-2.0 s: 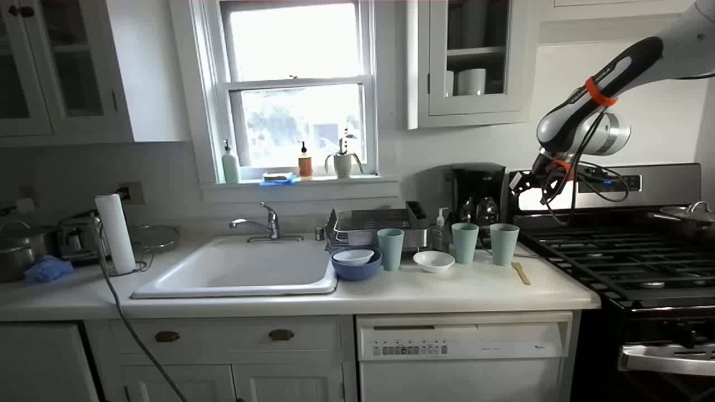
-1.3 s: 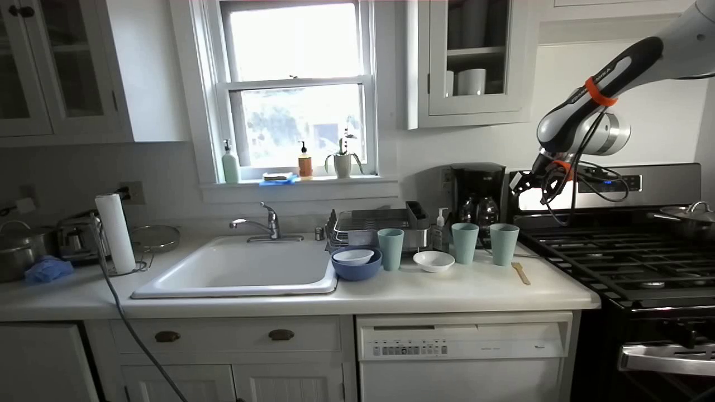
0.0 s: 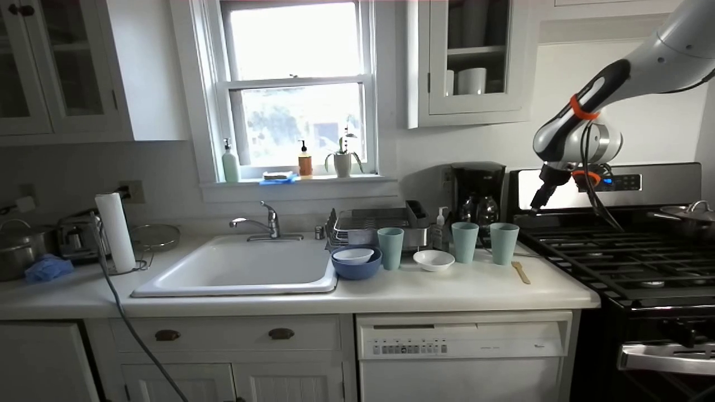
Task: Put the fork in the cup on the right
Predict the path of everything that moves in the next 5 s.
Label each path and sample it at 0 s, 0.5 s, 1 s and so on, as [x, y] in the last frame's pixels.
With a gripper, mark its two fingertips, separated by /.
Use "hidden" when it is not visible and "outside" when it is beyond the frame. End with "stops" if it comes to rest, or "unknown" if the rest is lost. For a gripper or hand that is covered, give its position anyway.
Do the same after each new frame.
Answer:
gripper: [541, 206]/[532, 217] [535, 222]/[534, 235] [529, 227]/[530, 240] [513, 231]/[517, 245] [519, 237]/[523, 251] [514, 242]/[517, 254] [511, 246]/[514, 254] [513, 246]/[516, 254] [515, 250]/[519, 257] stops

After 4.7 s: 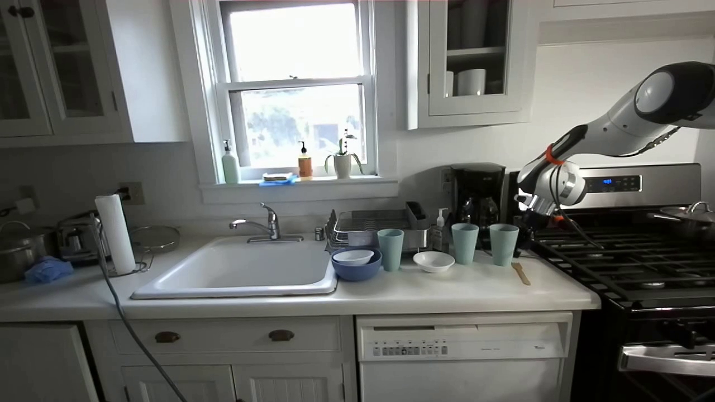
metal fork: [509, 254] [513, 246] [512, 228] [509, 206] [507, 193] [501, 188] [493, 193] [494, 205] [495, 217] [495, 223] [494, 224]
gripper: [514, 255]/[515, 257] [515, 253]/[516, 254] [513, 232]/[514, 233] [510, 207]/[510, 208] [512, 201]/[513, 202] [503, 193]/[505, 194] [490, 196]/[491, 197] [490, 211]/[490, 212] [496, 217]/[496, 218] [496, 226]/[496, 227] [494, 229]/[495, 231]

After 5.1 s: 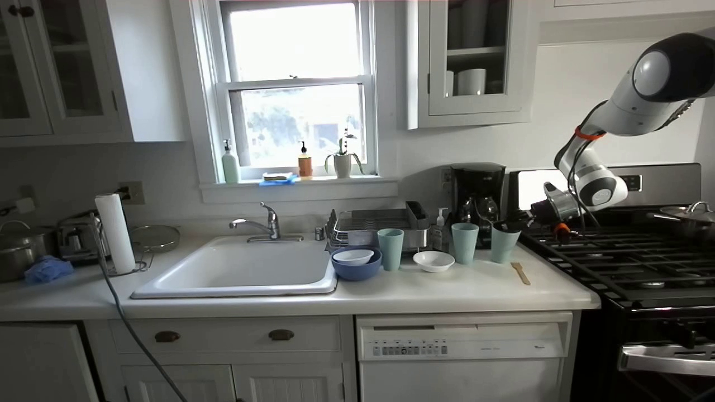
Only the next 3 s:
gripper: [494, 229]/[495, 231] [496, 227]/[498, 232] [497, 223]/[499, 231] [497, 221]/[499, 228] [498, 217]/[500, 223] [520, 213]/[523, 218] [550, 202]/[554, 206]

